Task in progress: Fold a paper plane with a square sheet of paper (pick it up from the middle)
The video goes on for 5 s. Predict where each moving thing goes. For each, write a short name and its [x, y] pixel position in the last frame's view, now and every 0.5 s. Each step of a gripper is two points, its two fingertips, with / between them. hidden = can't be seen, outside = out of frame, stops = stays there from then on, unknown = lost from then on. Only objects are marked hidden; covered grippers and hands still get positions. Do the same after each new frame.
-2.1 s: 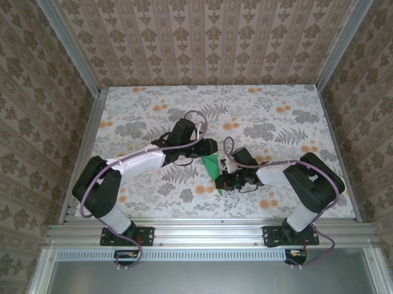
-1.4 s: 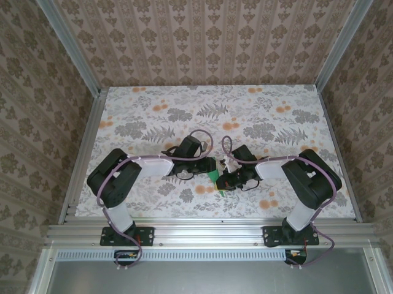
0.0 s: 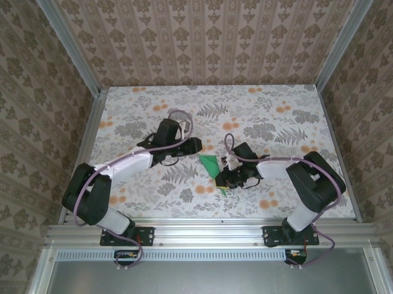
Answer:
green folded paper plane: [213, 168] [214, 169] [214, 169] [210, 178] [209, 177] [209, 177] [209, 177] [215, 169] [221, 166] stops
robot's left gripper: [194, 147]/[201, 146] [194, 167]/[208, 164] [203, 168]/[211, 166] [198, 176]/[199, 176] [198, 174]/[199, 173] [198, 174]/[199, 174] [199, 174]/[199, 174] [194, 170]/[200, 168] [181, 169]/[187, 167] stops
robot's right gripper: [215, 186]/[217, 186] [227, 162]/[238, 161] [224, 173]/[235, 175] [215, 175]/[225, 177] [209, 181]/[219, 182] [208, 185]/[216, 186] [208, 185]/[213, 186] [216, 176]/[217, 176] [221, 175]/[226, 174] stops

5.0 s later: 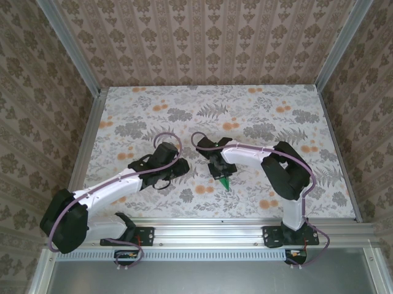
robot's left gripper: [179, 169]/[186, 166] [177, 170]/[184, 168] [176, 170]/[183, 168] [174, 167]/[182, 165] [157, 162]/[174, 159] [125, 156]/[148, 151] [109, 159]/[132, 152] [110, 156]/[133, 150] [106, 156]/[128, 150] [117, 141]/[138, 139] [117, 139]/[138, 138]
robot's right gripper: [222, 175]/[225, 174] [224, 172]/[226, 171] [221, 168]/[223, 168] [213, 155]/[223, 155] [242, 135]/[265, 133] [272, 154]/[296, 156] [265, 139]/[287, 140] [263, 136]/[284, 136] stops

